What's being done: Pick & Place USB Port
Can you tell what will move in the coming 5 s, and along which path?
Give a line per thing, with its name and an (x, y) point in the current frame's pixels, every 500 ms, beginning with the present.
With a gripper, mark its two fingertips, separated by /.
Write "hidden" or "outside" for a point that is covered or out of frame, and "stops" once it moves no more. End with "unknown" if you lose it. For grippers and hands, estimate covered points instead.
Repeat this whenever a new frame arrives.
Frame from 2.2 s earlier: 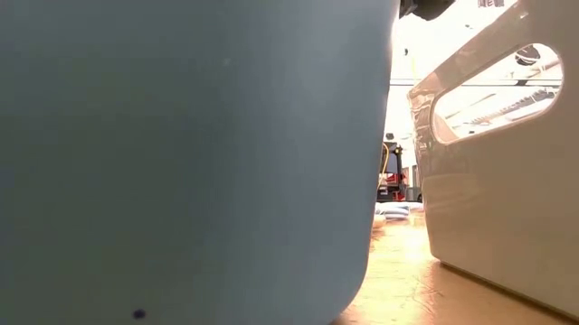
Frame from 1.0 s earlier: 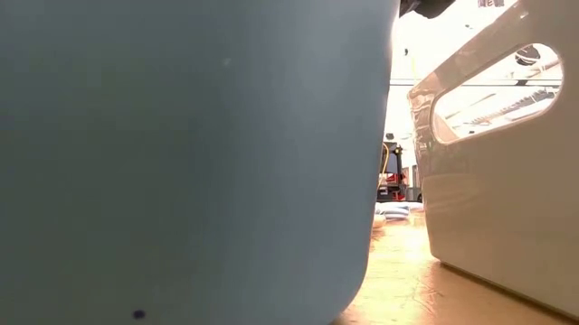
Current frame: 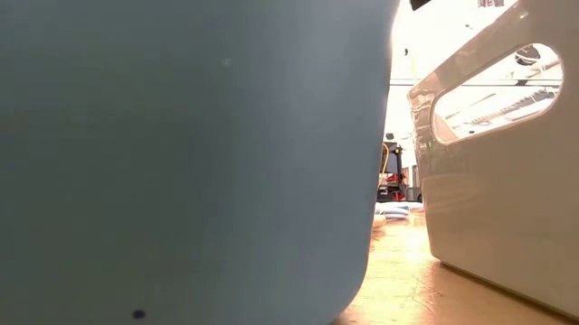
maroon braided USB cable: hidden hidden hidden hidden (464, 95) (465, 96) (465, 96) (452, 102) hidden hidden hidden
black robot gripper: outside outside outside outside outside (436, 67)/(492, 78) (453, 86)/(508, 90) (446, 108)/(497, 111) (425, 55)/(511, 103) (371, 90)/(407, 79) (357, 179)/(398, 179)

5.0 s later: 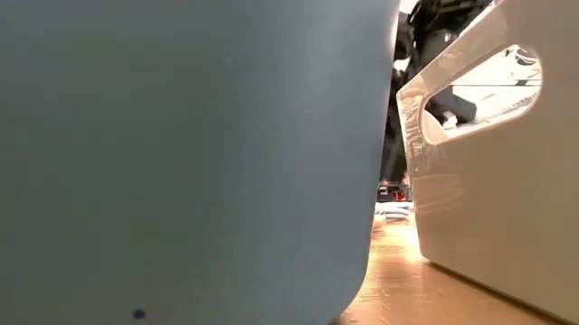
light blue USB cable: (391, 210) (385, 209) (372, 117) (361, 40) (363, 38) (358, 31) hidden hidden hidden hidden hidden
black robot gripper: (357, 179)/(398, 179) (364, 219)/(410, 220) outside outside outside outside outside outside outside outside outside

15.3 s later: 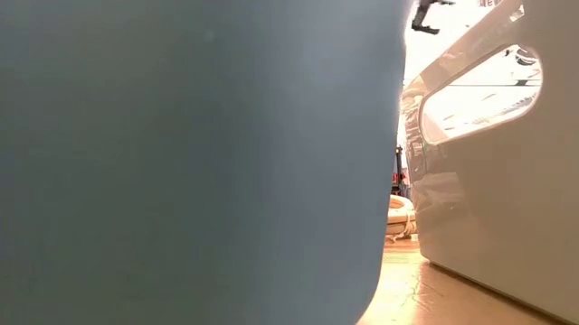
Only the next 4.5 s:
black robot gripper: outside outside outside outside outside outside (345, 116)/(381, 116) (341, 111)/(377, 111) (351, 94)/(387, 94) (383, 63)/(419, 65)

